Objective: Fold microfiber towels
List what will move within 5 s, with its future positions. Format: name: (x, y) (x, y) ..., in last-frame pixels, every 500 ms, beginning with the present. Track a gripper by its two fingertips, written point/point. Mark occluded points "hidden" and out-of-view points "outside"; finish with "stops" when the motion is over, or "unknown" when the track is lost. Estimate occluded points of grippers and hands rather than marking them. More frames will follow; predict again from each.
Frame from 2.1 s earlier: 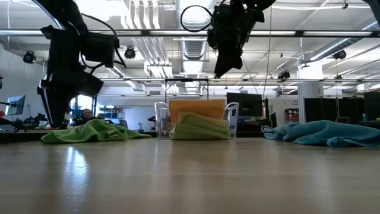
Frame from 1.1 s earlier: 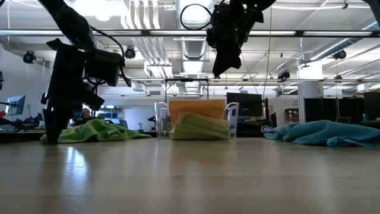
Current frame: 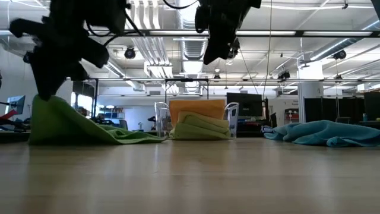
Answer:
green microfiber towel: (77, 127) (56, 119) (52, 117) (47, 115) (49, 111) (51, 106) (55, 102) (61, 98) (66, 95) (71, 93) (80, 93)
robot's left gripper: (45, 100)/(45, 100) (15, 73)/(15, 73) (5, 61)/(5, 61) (2, 59)/(2, 59) (19, 38)/(19, 38) (20, 35)/(20, 35) (37, 23)/(37, 23) (46, 17)/(46, 17) (51, 8)/(51, 8) (63, 11)/(63, 11) (64, 10)/(64, 10)
robot's right gripper: (205, 61)/(205, 63) (205, 43)/(204, 50) (189, 28)/(186, 38) (178, 26)/(175, 36) (168, 47)/(164, 56) (160, 100)/(156, 104) (138, 121)/(137, 122) (141, 130)/(141, 131) (145, 134)/(145, 134) (144, 133)/(144, 134) (168, 117)/(168, 117)

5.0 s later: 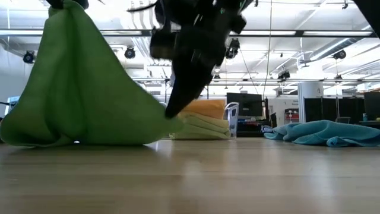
green microfiber towel: (80, 93) (100, 76) (144, 70) (161, 67) (168, 65) (175, 68) (173, 70) (171, 75) (170, 82) (170, 94) (173, 114)
robot's left gripper: (64, 10)/(64, 10) (65, 5)/(65, 5) outside outside outside outside (134, 7)/(134, 7) (132, 8)/(132, 8) (86, 11)/(86, 11) (71, 66)/(71, 66) (96, 114)/(96, 114)
robot's right gripper: (168, 117)/(168, 117) (186, 26)/(186, 26) (201, 0)/(201, 0) (206, 7)/(206, 7) outside outside outside outside outside (259, 36)/(259, 36) (250, 99)/(250, 99)

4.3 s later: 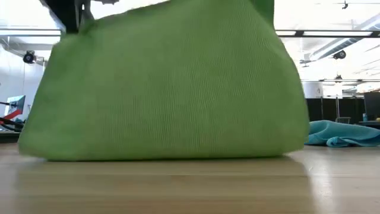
green microfiber towel: (169, 86) (172, 106) (175, 127) (177, 143) (177, 144) (177, 145) (177, 145) (176, 145) (173, 144) (176, 143) (180, 142)
robot's left gripper: (77, 35)/(77, 35) (88, 97)/(88, 97) (106, 126)/(106, 126) (115, 126)/(115, 126) (120, 123)/(120, 123) (93, 108)/(89, 108) (121, 115)/(118, 110) (110, 132)/(107, 128) (103, 139)/(101, 136) (104, 127)/(101, 123) (131, 118)/(130, 115)
robot's right gripper: outside (246, 78)/(246, 78) (252, 115)/(252, 115) (245, 124)/(245, 124) (239, 124)/(242, 124) (247, 95)/(251, 98) (253, 87)/(256, 92) (250, 139)/(253, 141) (239, 150)/(243, 150) (231, 130)/(233, 130) (224, 98)/(226, 99)

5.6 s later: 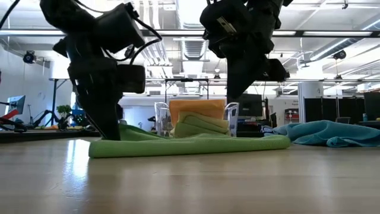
green microfiber towel: (182, 143) (184, 145) (184, 146) (188, 145) (191, 144) (193, 144) (204, 147) (257, 155) (288, 161) (291, 162) (291, 162)
robot's left gripper: (114, 151)/(112, 147) (132, 135)/(128, 122) (131, 85)/(128, 71) (117, 87)/(115, 77) (108, 100)/(105, 91) (105, 101)/(102, 93) (105, 101)/(102, 93) (105, 101)/(102, 93) (107, 101)/(104, 94) (106, 102)/(104, 94) (126, 100)/(127, 92)
robot's right gripper: (232, 96)/(233, 97) (233, 95)/(234, 96) (241, 118)/(243, 119) (265, 149)/(267, 149) (252, 135)/(253, 135) (216, 117)/(218, 118) (237, 152)/(239, 154) (379, 173)/(375, 174) outside (344, 66)/(342, 68) (318, 75)/(318, 77)

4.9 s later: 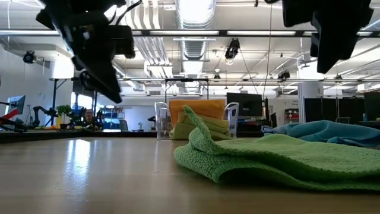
green microfiber towel: (291, 162) (291, 162) (291, 162) (291, 162) (291, 162) (291, 162) (290, 162) (280, 155) (263, 144) (245, 126) (242, 122)
robot's left gripper: (118, 102)/(118, 94) (160, 92)/(164, 82) (174, 113)/(184, 99) (186, 123)/(197, 107) (183, 136)/(196, 120) (190, 148)/(203, 133) (199, 145)/(204, 138) (203, 137)/(203, 136) (205, 111)/(205, 111) (194, 96)/(194, 96) (187, 91)/(187, 90)
robot's right gripper: (322, 71)/(321, 73) (310, 90)/(310, 92) (292, 102)/(294, 107) (285, 120)/(290, 126) (286, 137)/(292, 142) (281, 141)/(287, 145) (277, 140)/(280, 143) (276, 132)/(276, 133) (267, 108)/(267, 108) (259, 82)/(259, 82) (284, 84)/(283, 85)

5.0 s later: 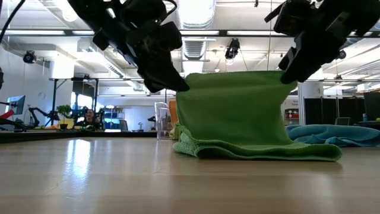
green microfiber towel: (242, 122) (245, 119) (242, 121) (238, 119) (236, 122) (237, 124) (238, 130) (238, 133) (236, 136) (238, 139) (239, 139)
robot's left gripper: (187, 91)/(187, 90) (189, 87)/(189, 87) (192, 87)/(192, 87) (191, 85)/(192, 85) (182, 95)/(182, 95) (177, 93)/(177, 93) (178, 93)/(175, 92) (178, 95)/(175, 92) (179, 113)/(176, 112) (179, 108)/(176, 105) (175, 99)/(175, 94)
robot's right gripper: (284, 84)/(283, 85) (297, 84)/(297, 85) (268, 79)/(268, 79) (261, 74)/(261, 74) (270, 87)/(270, 87) (283, 104)/(283, 104) (284, 108)/(284, 108) (291, 112)/(287, 114) (294, 110)/(288, 113) (309, 108)/(304, 110) (306, 84)/(304, 84)

